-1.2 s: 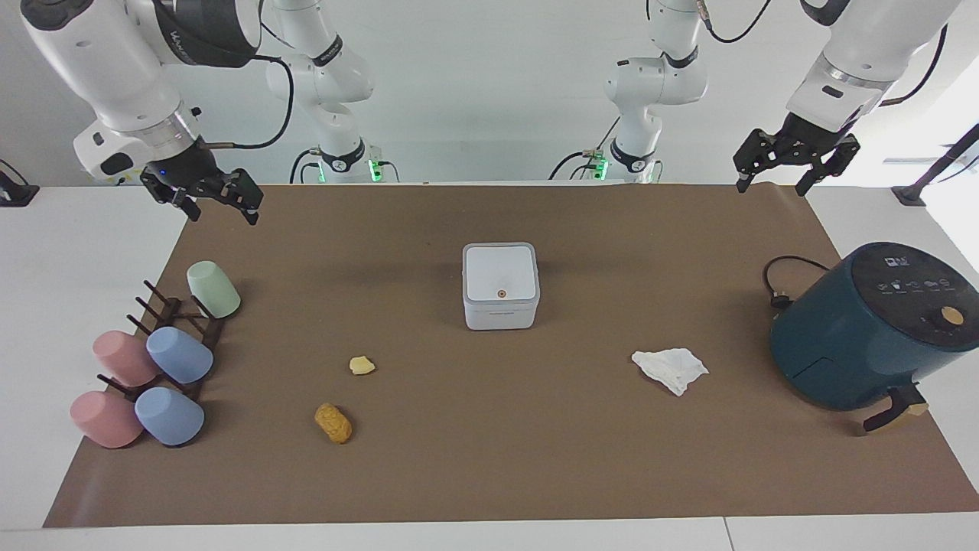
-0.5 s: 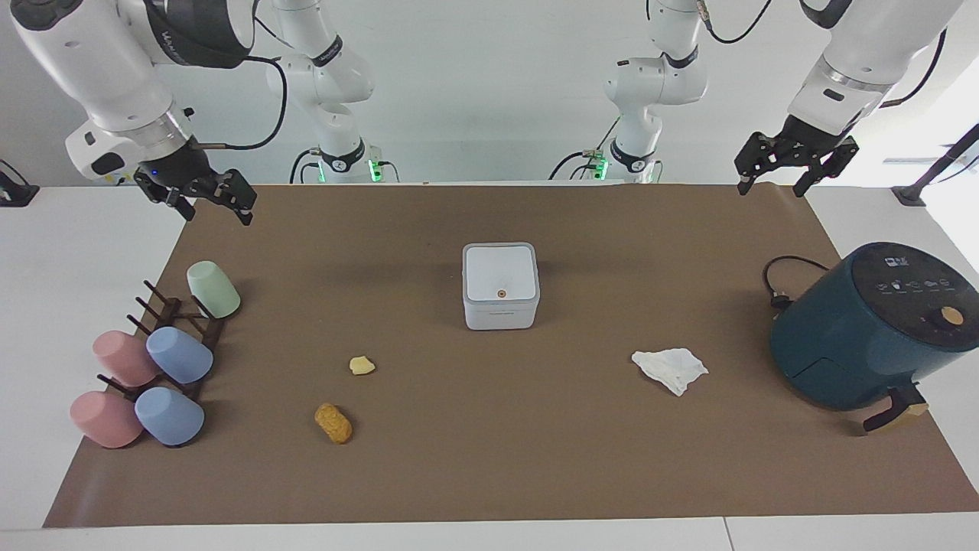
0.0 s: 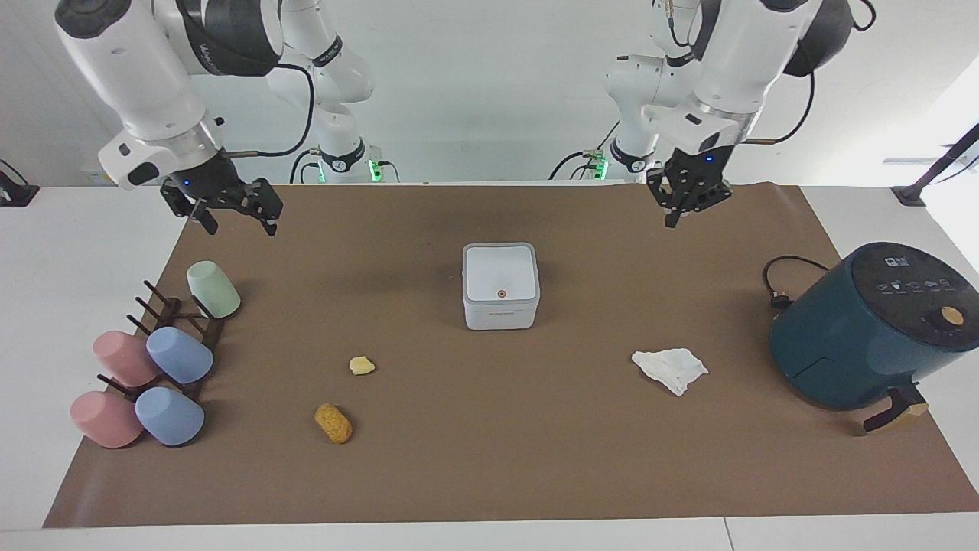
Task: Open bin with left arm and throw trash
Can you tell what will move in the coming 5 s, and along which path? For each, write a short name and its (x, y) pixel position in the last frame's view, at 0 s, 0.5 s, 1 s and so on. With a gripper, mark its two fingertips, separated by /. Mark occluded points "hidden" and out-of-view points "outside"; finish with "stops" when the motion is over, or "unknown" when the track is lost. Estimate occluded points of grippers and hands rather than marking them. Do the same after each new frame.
white bin lid: (500, 272) (500, 272) (500, 272) (500, 272) (499, 252) (499, 237) stops
small pale yellow food scrap: (361, 364) (361, 364) (361, 364) (361, 364) (361, 364) (361, 360) (377, 344) (477, 286) (495, 278) stops
robot's left gripper: (672, 224)/(676, 224) (565, 260)/(565, 260) (510, 293)/(511, 294) (497, 293)/(498, 293) (534, 254)/(535, 254) (631, 248)/(656, 248) (708, 240)/(757, 238) (722, 245)/(773, 243) (695, 337)/(742, 335) (659, 369)/(703, 368) (664, 370)/(678, 369)
robot's right gripper: (215, 230)/(270, 231) (300, 315)/(349, 311) (329, 358)/(374, 349) (355, 379)/(397, 368) (349, 372)/(389, 362) (358, 371)/(376, 366) (371, 350)/(375, 349) (483, 287)/(486, 287) (489, 284)/(510, 285) (483, 278)/(519, 280) (482, 277)/(519, 280)

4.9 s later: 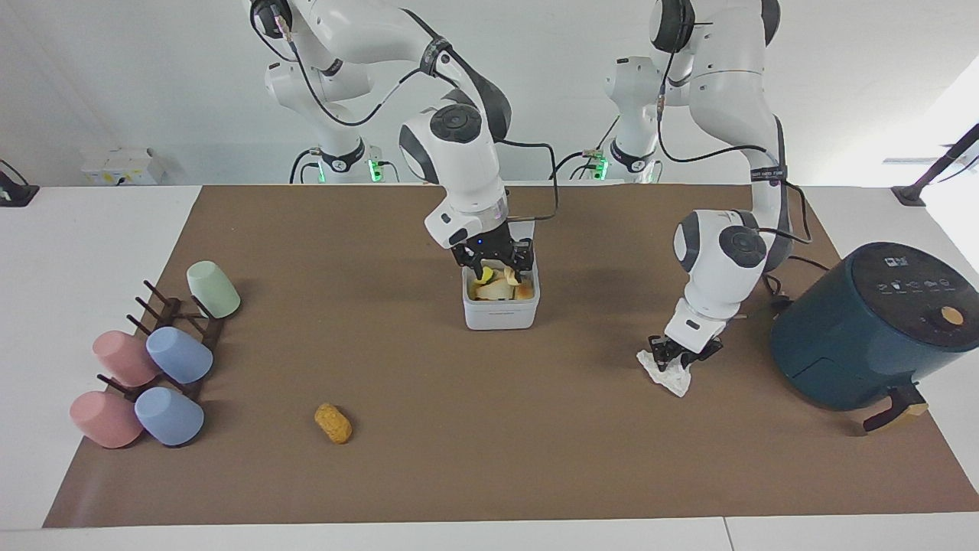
crumpled white tissue: (667, 370) (660, 357) (615, 321) (522, 287) (507, 281) (511, 288) stops
golden-brown nugget: (333, 422) (333, 422) (333, 422) (333, 422) (333, 422) (334, 422) (340, 417) (411, 355) (477, 298) (488, 283) (485, 282)
robot's left gripper: (663, 370)/(682, 369) (676, 356)/(677, 356) (626, 315)/(627, 315) (524, 278)/(525, 278) (500, 269)/(516, 268) (502, 266)/(544, 264) (603, 265)/(648, 264) (697, 249)/(745, 250) (742, 227)/(793, 227) (744, 212)/(795, 212) (744, 211)/(795, 211)
robot's right gripper: (482, 277)/(519, 280) (476, 280)/(513, 282) (351, 347)/(398, 333) (316, 415)/(361, 388) (313, 430)/(357, 404) (316, 429)/(351, 408) (328, 423)/(346, 412) (396, 353)/(416, 346) (482, 289)/(501, 288) (490, 265)/(509, 266) (474, 260)/(517, 264)

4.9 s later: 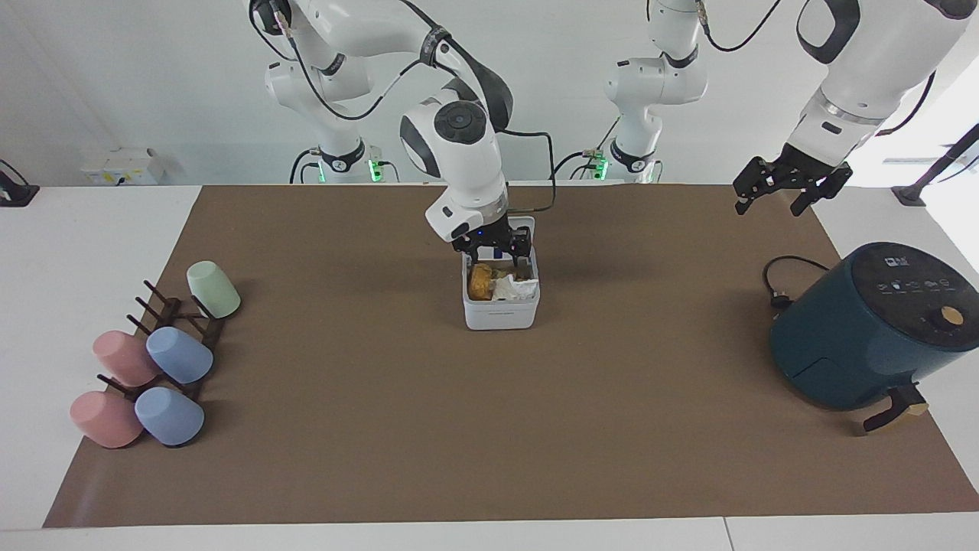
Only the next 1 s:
robot's right gripper: (478, 261)/(515, 264) (432, 272)/(478, 278) (286, 249)/(339, 252)

